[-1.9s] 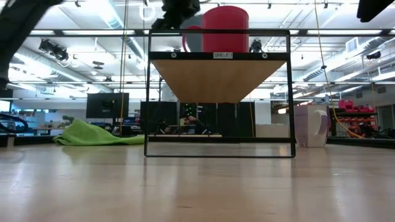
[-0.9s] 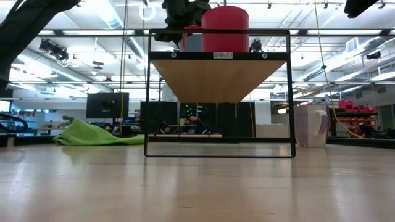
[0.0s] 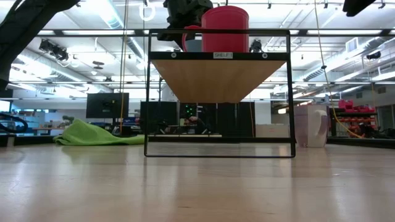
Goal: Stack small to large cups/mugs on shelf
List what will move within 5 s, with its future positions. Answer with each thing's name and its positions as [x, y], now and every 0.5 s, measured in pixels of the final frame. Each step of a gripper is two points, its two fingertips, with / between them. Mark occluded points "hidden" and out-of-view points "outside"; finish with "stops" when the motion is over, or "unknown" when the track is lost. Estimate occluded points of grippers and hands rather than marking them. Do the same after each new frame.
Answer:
robot's left gripper: [187, 56]/[190, 54] [186, 56]/[190, 53] [185, 56]/[192, 52] [186, 55]/[193, 51] [178, 42]/[184, 38] [160, 62]/[164, 60] [177, 71]/[177, 71] [191, 69]/[191, 69] [196, 66]/[197, 66] [173, 76]/[173, 76] [185, 71]/[185, 71]
robot's right gripper: [349, 13]/[352, 17] [347, 12]/[350, 16] [343, 12]/[346, 16] [343, 12]/[346, 16] [343, 12]/[346, 16] [352, 5]/[355, 9] [356, 2]/[358, 7] [349, 6]/[352, 11] stops

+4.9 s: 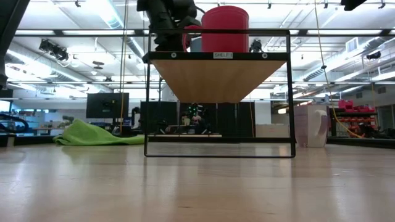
gray cup: [206, 55] [211, 55] [215, 55] stops
robot's left gripper: [180, 73]/[180, 73] [192, 67]/[193, 67] [199, 70]/[200, 69] [195, 72]/[196, 71] [197, 70]/[198, 70] [177, 68]/[178, 68] [138, 56]/[138, 55] [133, 49]/[134, 49] [135, 43]/[136, 42] [135, 39]/[136, 38] [135, 40]/[137, 39]
robot's right gripper: [347, 7]/[349, 11] [347, 7]/[349, 11] [347, 7]/[350, 11] [347, 7]/[350, 11] [347, 7]/[349, 11] [336, 8]/[339, 12] [303, 9]/[306, 13] [317, 39]/[321, 41] [319, 68]/[326, 69] [325, 88]/[331, 89] [330, 102]/[334, 103]

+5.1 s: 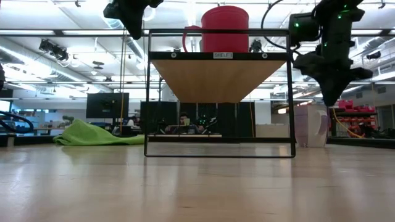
robot's right gripper: [328, 104]/[331, 105] [334, 111]/[334, 111] [318, 120]/[319, 120] [295, 119]/[295, 119] [284, 117]/[285, 117] [266, 94]/[266, 94] [314, 80]/[314, 80] [311, 87]/[315, 87] [312, 97]/[318, 97] [311, 102]/[316, 102] [314, 113]/[320, 113]

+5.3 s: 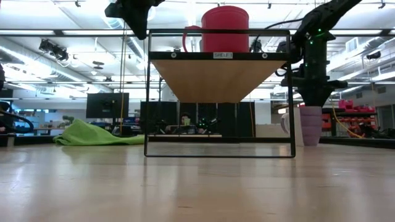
purple and white mug: [304, 126] [300, 126] [296, 125] [292, 125] [291, 122] [291, 121] [297, 125] stops
robot's right gripper: [310, 113]/[316, 113] [317, 113]/[319, 113] [323, 111]/[323, 111] [309, 111]/[310, 111] [309, 108]/[309, 108] [307, 107]/[308, 107] [315, 111]/[315, 111] [311, 111]/[315, 111] [305, 105]/[310, 105] [310, 107]/[315, 107] [308, 107]/[313, 107]

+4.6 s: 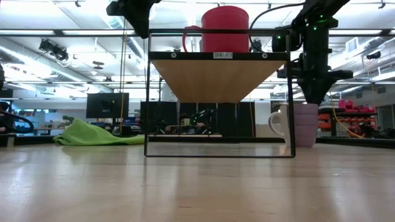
purple and white mug: [297, 125] [298, 125] [299, 125] [299, 125] [287, 93] [273, 59] [244, 49] hidden hidden hidden hidden
robot's left gripper: [143, 39]/[145, 38] [144, 39]/[145, 38] [144, 39]/[145, 38] [144, 39]/[145, 39] [141, 43]/[141, 43] [140, 45]/[141, 45] [136, 48]/[137, 48] [135, 50]/[135, 50] [136, 50]/[136, 50] [138, 50]/[139, 50] [139, 50]/[140, 50]
robot's right gripper: [311, 107]/[317, 107] [308, 107]/[313, 107] [313, 115]/[318, 115] [314, 115]/[315, 115] [300, 91]/[300, 92] [290, 48]/[290, 48] [256, 39]/[257, 39] [241, 56]/[242, 56] [230, 60]/[230, 60] stops

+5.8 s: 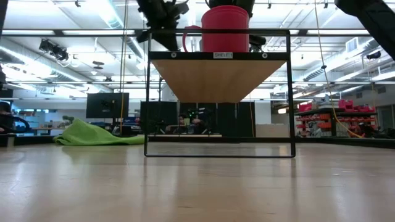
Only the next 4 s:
robot's left gripper: [174, 52]/[176, 51] [182, 58]/[185, 55] [183, 61]/[187, 58] stops
robot's right gripper: [228, 61]/[229, 61] [229, 68]/[230, 68] [228, 68]/[229, 68] [226, 67]/[227, 67] [225, 67]/[229, 68] [225, 67]/[229, 68] [226, 67]/[229, 69] [224, 67]/[231, 69] [223, 63]/[229, 66]

